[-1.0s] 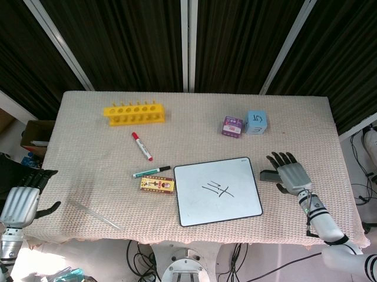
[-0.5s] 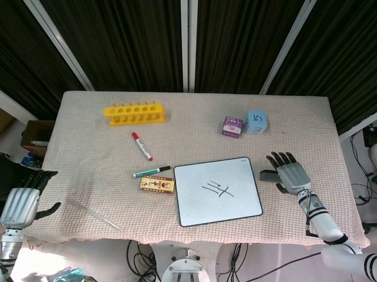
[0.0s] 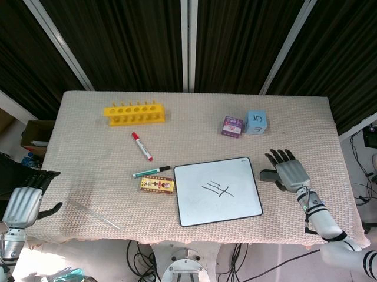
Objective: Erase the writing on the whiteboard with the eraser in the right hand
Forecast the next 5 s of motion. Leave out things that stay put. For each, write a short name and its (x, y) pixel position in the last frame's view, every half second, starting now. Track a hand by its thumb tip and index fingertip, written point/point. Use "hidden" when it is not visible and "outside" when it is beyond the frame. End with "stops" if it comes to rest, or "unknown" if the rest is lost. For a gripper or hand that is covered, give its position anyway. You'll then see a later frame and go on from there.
dark grey eraser: (273, 176) (274, 170) (274, 166) (274, 166) (274, 166) (274, 165) (269, 164) (255, 174) (237, 202) (227, 196) (210, 186)
left robot hand: (62, 203)/(61, 173) (59, 202)/(58, 172) (62, 203)/(61, 173) (62, 204)/(61, 175) (62, 205)/(62, 176) (63, 206)/(62, 176) (63, 205)/(62, 176) (61, 204)/(61, 175) (59, 204)/(58, 176) (55, 204)/(54, 175) (50, 204)/(48, 175)
right robot hand: (276, 182)/(265, 154) (274, 172)/(264, 145) (278, 174)/(269, 146) (274, 174)/(266, 147) (273, 173)/(265, 146) (272, 172)/(268, 152) (268, 171)/(263, 153) (256, 181)/(248, 165) (240, 209)/(228, 194) (229, 204)/(216, 190) (213, 193)/(200, 180)

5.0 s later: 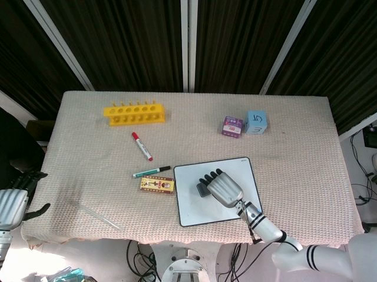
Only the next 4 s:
dark grey eraser: (210, 186) (207, 177) (217, 180) (225, 189) (212, 190) (208, 181) (219, 166) (274, 159) (275, 164)
left robot hand: (50, 204)/(48, 175) (47, 203)/(45, 174) (51, 204)/(50, 174) (53, 204)/(52, 175) (51, 204)/(49, 174) (49, 204)/(47, 174) (49, 203)/(47, 173) (55, 203)/(55, 175) (57, 204)/(56, 175)
right robot hand: (213, 193)/(200, 180) (209, 185)/(197, 170) (219, 188)/(207, 173) (228, 196)/(215, 182) (215, 198)/(202, 184) (210, 189)/(197, 175) (221, 174)/(210, 159) (273, 167)/(267, 150) (277, 179)/(266, 149)

